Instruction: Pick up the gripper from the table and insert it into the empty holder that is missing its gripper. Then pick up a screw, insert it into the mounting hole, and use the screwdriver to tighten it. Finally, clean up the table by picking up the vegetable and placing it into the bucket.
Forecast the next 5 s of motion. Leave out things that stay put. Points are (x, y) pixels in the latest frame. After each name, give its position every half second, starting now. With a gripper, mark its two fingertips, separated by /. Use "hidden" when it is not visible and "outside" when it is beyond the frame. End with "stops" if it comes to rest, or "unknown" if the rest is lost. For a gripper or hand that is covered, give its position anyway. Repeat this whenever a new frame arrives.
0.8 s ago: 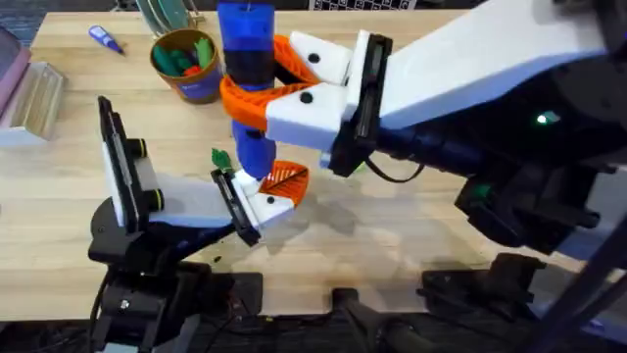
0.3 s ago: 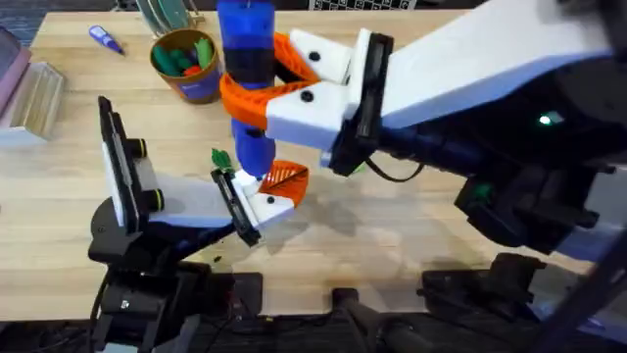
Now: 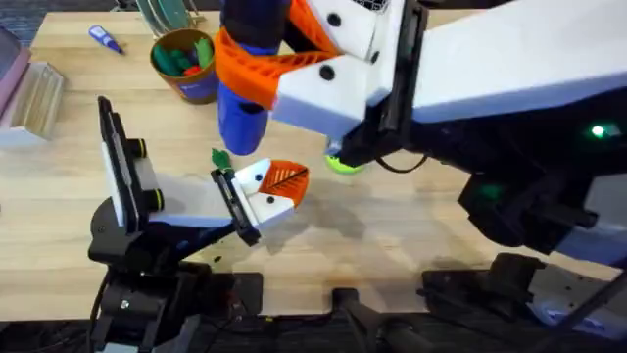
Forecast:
blue electric screwdriver: (249, 57) (352, 35) (398, 86) hidden hidden (400, 96) hidden hidden hidden hidden hidden
robot's left gripper: (309, 172)/(309, 172) (309, 172)/(309, 172) (309, 172)/(309, 172) (309, 172)/(309, 172) (309, 172)/(309, 172) (296, 151)/(324, 195) (268, 129)/(306, 153) (219, 126)/(267, 122) (220, 138)/(266, 128) (206, 173)/(247, 150) (215, 183)/(250, 159)
robot's right gripper: (224, 9)/(224, 9) (340, 17)/(340, 17) (395, 77)/(395, 77) (387, 107)/(388, 97) (383, 118)/(397, 77) (375, 89)/(415, 56) (356, 88)/(397, 67) stops

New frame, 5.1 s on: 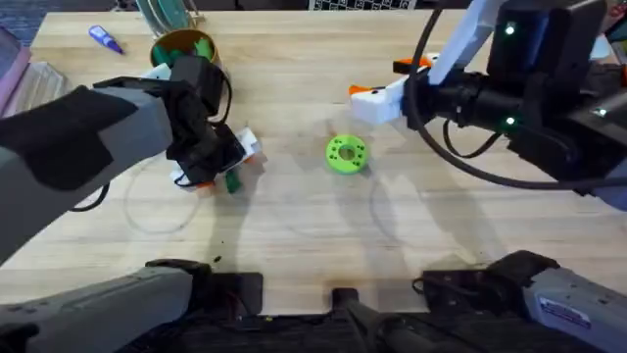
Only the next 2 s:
green toy vegetable: (226, 171) (225, 169) (187, 45) (186, 50) (188, 57)
robot's left gripper: (217, 180)/(246, 159) (230, 165)/(230, 165) (192, 19)/(192, 19) (184, 32)/(184, 32) (158, 42)/(199, 18)

